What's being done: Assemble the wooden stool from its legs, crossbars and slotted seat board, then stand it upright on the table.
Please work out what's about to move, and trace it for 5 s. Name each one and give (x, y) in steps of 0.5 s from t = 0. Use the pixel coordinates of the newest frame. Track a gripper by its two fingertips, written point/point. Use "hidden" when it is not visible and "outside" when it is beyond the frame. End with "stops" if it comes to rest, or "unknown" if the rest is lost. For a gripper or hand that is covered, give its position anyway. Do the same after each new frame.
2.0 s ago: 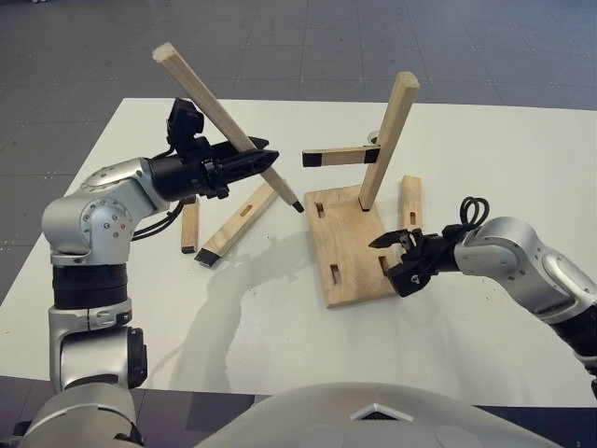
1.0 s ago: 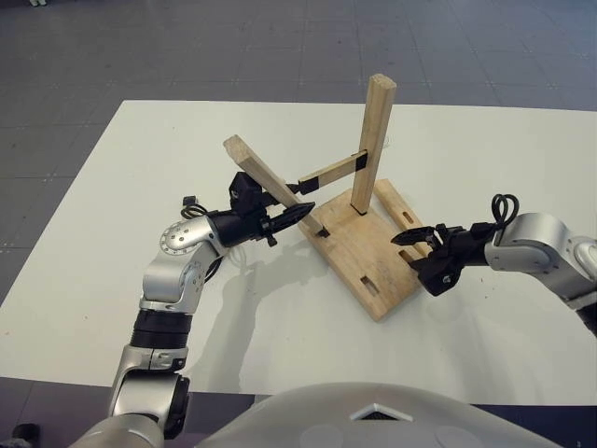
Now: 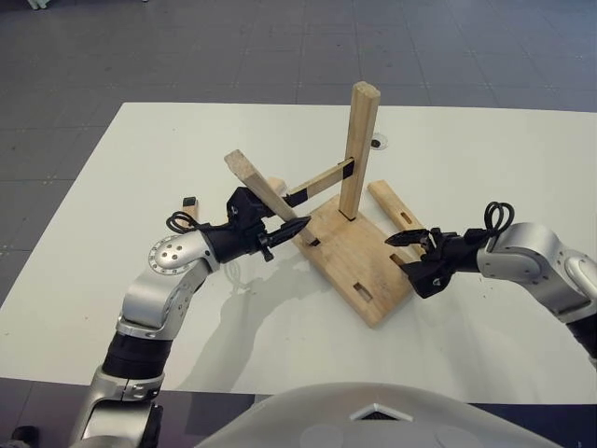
slotted wooden seat board: (354, 259) (353, 256) (352, 254) (351, 248) (349, 238) (347, 233) (347, 229) (352, 227) (356, 224) (356, 217) (358, 217)
wooden stool leg: (271, 197) (270, 190) (271, 186) (272, 185) (269, 180) (269, 175) (270, 171) (279, 169) (284, 165) (285, 154) (287, 151)
wooden stool leg: (358, 149) (354, 147) (352, 146) (348, 141) (340, 134) (338, 129) (338, 125) (346, 123) (350, 120) (354, 113) (357, 112)
short wooden crossbar: (320, 183) (316, 179) (316, 178) (314, 175) (309, 168) (308, 164) (309, 160) (315, 160) (319, 156) (323, 146) (325, 145)
wooden stool leg: (410, 224) (410, 224) (410, 224) (410, 224) (411, 224) (413, 223) (416, 222) (419, 219) (424, 216) stops
left gripper: (296, 198)/(312, 217) (295, 192)/(309, 208) (295, 190)/(308, 204) (293, 189)/(309, 203) (289, 184)/(306, 197) (288, 180)/(305, 193) (289, 177)/(305, 190) (296, 176)/(312, 187) (300, 173)/(316, 185) (301, 164)/(317, 175) (303, 162)/(319, 174)
right gripper: (399, 265)/(384, 242) (399, 263)/(386, 237) (398, 262)/(389, 233) (361, 205)/(360, 177) (314, 118)/(320, 97) (333, 108)/(338, 96) (340, 102)/(344, 96) (300, 107)/(305, 100) (324, 123)/(329, 118) (400, 114)/(406, 109) (381, 123)/(387, 118)

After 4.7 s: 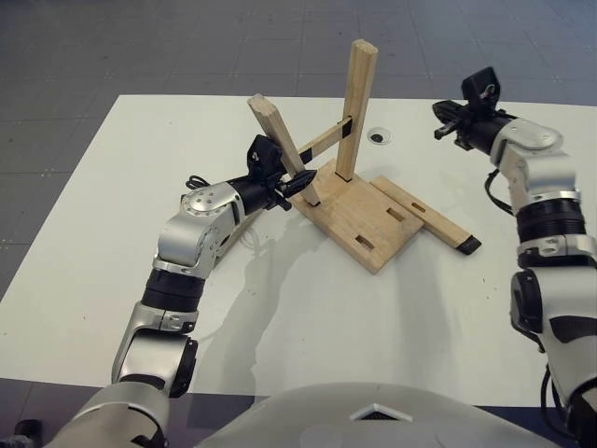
slotted wooden seat board: (356, 215) (358, 218) (356, 226) (352, 238) (377, 236) (379, 235) (377, 237) (369, 237) (361, 237) stops
wooden stool leg: (285, 149) (289, 153) (289, 154) (288, 153) (319, 149) (319, 147) (318, 147) (323, 140) (330, 133) stops
wooden stool leg: (355, 109) (358, 113) (366, 122) (379, 134) (413, 134) (414, 133) (413, 133) (419, 140) (426, 145) stops
short wooden crossbar: (325, 142) (325, 147) (329, 153) (334, 158) (368, 156) (368, 154) (367, 154) (371, 154) (376, 152) stops
left gripper: (301, 160)/(317, 171) (304, 163)/(320, 175) (306, 165)/(319, 180) (307, 167)/(316, 185) (337, 163)/(345, 183) (336, 159)/(343, 190) (305, 189)/(312, 221) (312, 189)/(324, 215) (278, 158)/(303, 175) outside (244, 95)/(277, 101)
right gripper: (433, 108)/(439, 103) (347, 134)/(353, 128) (359, 151)/(366, 146) (438, 163)/(446, 160) (451, 173)/(460, 170) (440, 178)/(449, 175) (442, 192)/(451, 190) (411, 224)/(417, 221) (392, 230)/(397, 226) (388, 229)/(394, 226) (446, 195)/(454, 192)

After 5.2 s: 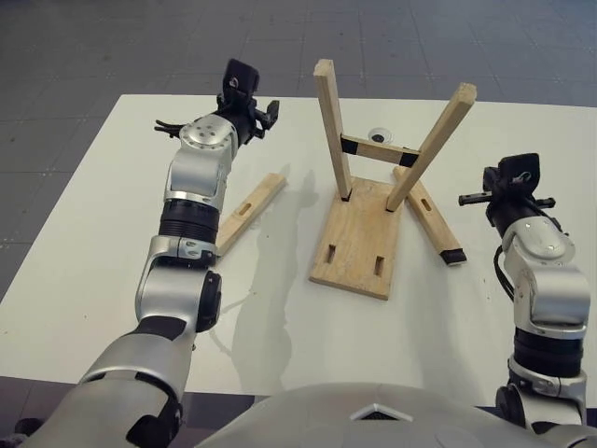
slotted wooden seat board: (357, 237) (377, 240) (396, 243) (399, 243) (375, 239) (340, 235) (340, 235) (340, 235) (341, 237) (343, 239) (348, 236)
wooden stool leg: (333, 130) (336, 138) (339, 147) (340, 148) (327, 139) (311, 127) (311, 127) (311, 127) (314, 130) stops
wooden stool leg: (429, 147) (434, 141) (438, 135) (439, 133) (424, 136) (402, 141) (402, 141) (404, 141) (408, 142) (410, 146) (409, 141)
short wooden crossbar: (379, 151) (383, 153) (388, 155) (389, 155) (375, 152) (354, 147) (354, 147) (356, 148) (359, 151) stops
left gripper: (244, 95)/(277, 101) (280, 107)/(305, 123) (315, 120)/(332, 145) (303, 151)/(323, 172) (287, 165)/(310, 183) (266, 156)/(293, 170) outside outside (306, 37)/(335, 45) (281, 75)/(309, 88) (262, 155)/(285, 170)
right gripper: (484, 171)/(493, 168) (468, 153)/(476, 150) (451, 135)/(460, 132) (443, 209)/(450, 206) (420, 241)/(427, 237) (393, 220)/(400, 216) (397, 217)/(404, 213) (394, 220)/(401, 217) (393, 227)/(399, 224) (399, 226)/(405, 222) (401, 215)/(407, 211)

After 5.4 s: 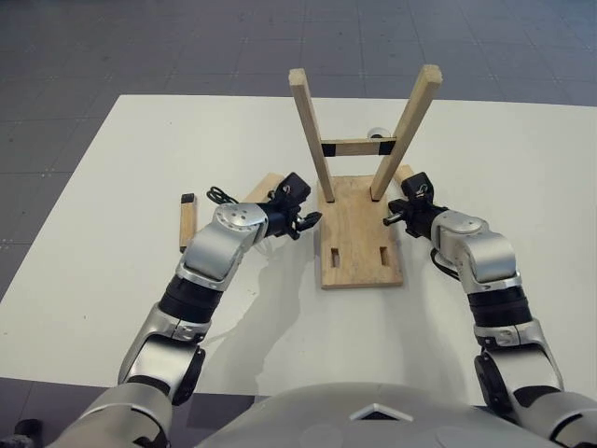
short wooden crossbar: (189, 224) (189, 224) (185, 226) (175, 119) (176, 3) (331, 6) (340, 11) (360, 45) (450, 163) (455, 175) (452, 178)
left gripper: (302, 195)/(322, 214) (157, 187)/(188, 184) (172, 248)/(190, 243) (163, 149)/(185, 147) (162, 1)/(193, 6) (306, 20)/(329, 41) (309, 30)/(332, 55) (294, 30)/(320, 68) (268, 97)/(293, 130) (279, 102)/(303, 133) (281, 102)/(304, 133)
right gripper: (388, 203)/(396, 200) (449, 189)/(459, 186) (432, 196)/(442, 193) (449, 165)/(458, 162) (463, 99)/(472, 95) outside outside outside (448, 136)/(463, 130) (457, 154)/(469, 148) (452, 160)/(466, 152)

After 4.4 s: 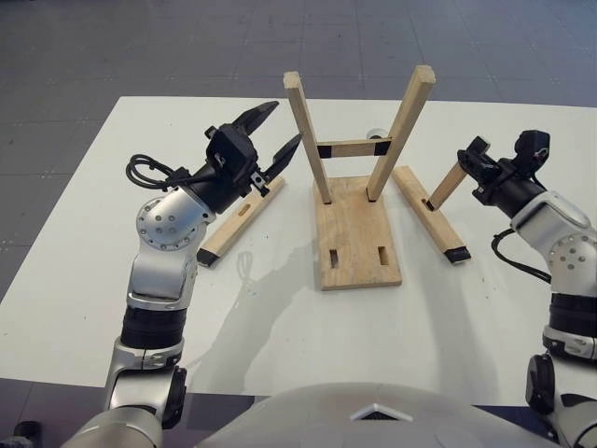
short wooden crossbar: (455, 175) (453, 177) (450, 180) (448, 181) (448, 179) (444, 178) stops
left gripper: (279, 102)/(303, 133) (280, 102)/(304, 133) (282, 102)/(305, 133) (283, 103)/(306, 133) (283, 103)/(307, 133) (281, 106)/(305, 136) (281, 107)/(305, 137) (281, 107)/(305, 137) (281, 109)/(305, 139) (281, 110)/(305, 140) (278, 116)/(303, 143)
right gripper: (458, 153)/(470, 147) (453, 159)/(467, 151) (448, 165)/(463, 155) (446, 164)/(464, 155) (450, 154)/(471, 150) (478, 86)/(502, 90) (472, 75)/(495, 83) (468, 73)/(492, 81) (458, 99)/(480, 106) (466, 125)/(487, 131) (453, 213)/(476, 213)

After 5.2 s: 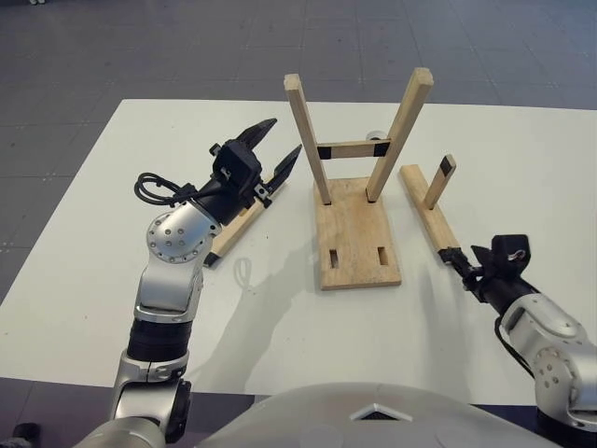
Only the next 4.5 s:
wooden stool leg: (431, 214) (428, 208) (428, 207) (450, 169) (469, 97) (406, 19) (312, 61) (299, 75) (294, 85) (297, 137)
short wooden crossbar: (439, 182) (437, 174) (431, 175) (464, 135) (508, 81) hidden (344, 4) (348, 9) (353, 16) (361, 113)
left gripper: (277, 119)/(302, 144) (278, 119)/(303, 145) (279, 119)/(304, 145) (271, 107)/(298, 131) (266, 80)/(293, 96) (295, 41)/(310, 24) (335, 53)/(334, 19) (328, 74)/(331, 60) (321, 84)/(327, 79) (318, 145)/(330, 156)
right gripper: (448, 248)/(471, 245) (436, 240)/(458, 235) (435, 234)/(459, 224) (452, 205)/(478, 199) (458, 143)/(490, 142) (402, 70)/(439, 65) (346, 146)/(371, 132) (344, 167)/(367, 150) (347, 195)/(365, 169) (368, 241)/(381, 216)

